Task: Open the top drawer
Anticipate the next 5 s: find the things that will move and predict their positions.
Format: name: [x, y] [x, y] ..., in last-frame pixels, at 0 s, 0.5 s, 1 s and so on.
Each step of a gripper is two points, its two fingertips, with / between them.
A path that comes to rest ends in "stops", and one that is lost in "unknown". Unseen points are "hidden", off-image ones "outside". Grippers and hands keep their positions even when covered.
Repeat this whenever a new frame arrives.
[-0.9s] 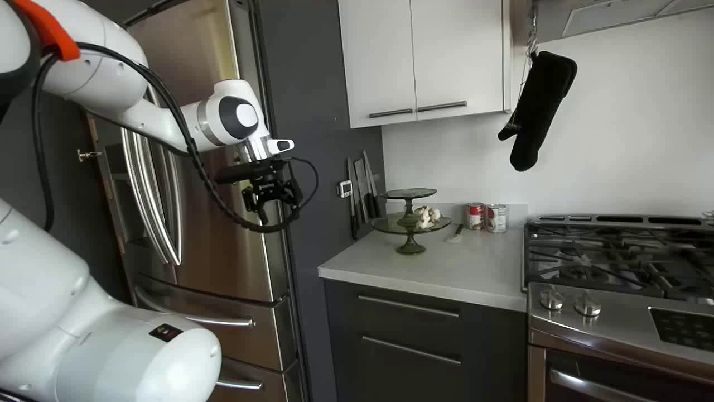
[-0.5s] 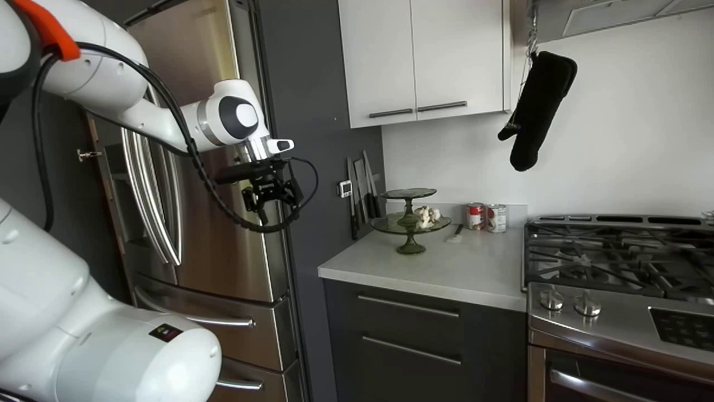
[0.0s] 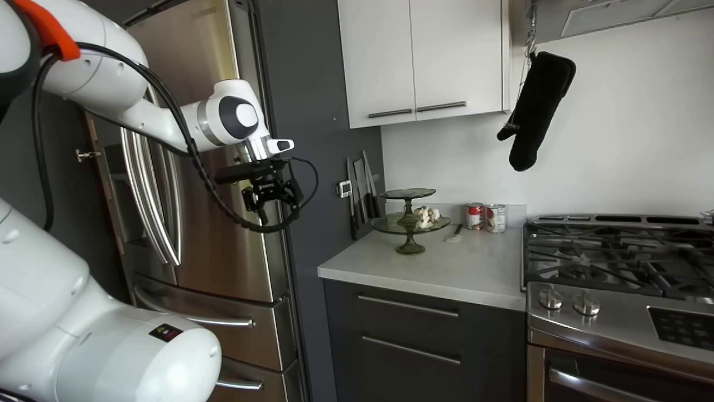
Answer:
gripper: [299, 218]/[270, 223] [299, 218]/[270, 223] [307, 224]/[279, 228] [330, 272]/[302, 281] [347, 296]/[320, 309] [359, 290]/[333, 308] [370, 280]/[350, 305] [364, 266]/[349, 292] [364, 265]/[349, 290] [362, 276]/[349, 303] [359, 294]/[348, 322]

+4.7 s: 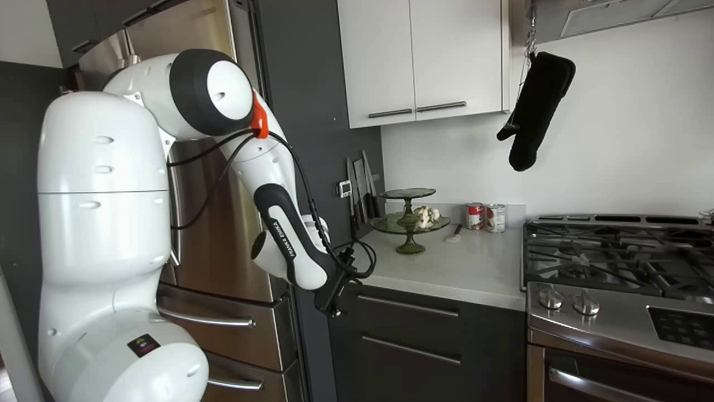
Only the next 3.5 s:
gripper: [360, 283]/[347, 310] [361, 299]/[351, 327] [370, 303]/[361, 332] [373, 291]/[366, 319] [372, 292]/[366, 319] [373, 295]/[368, 322] [375, 297]/[370, 322] [378, 297]/[376, 307]

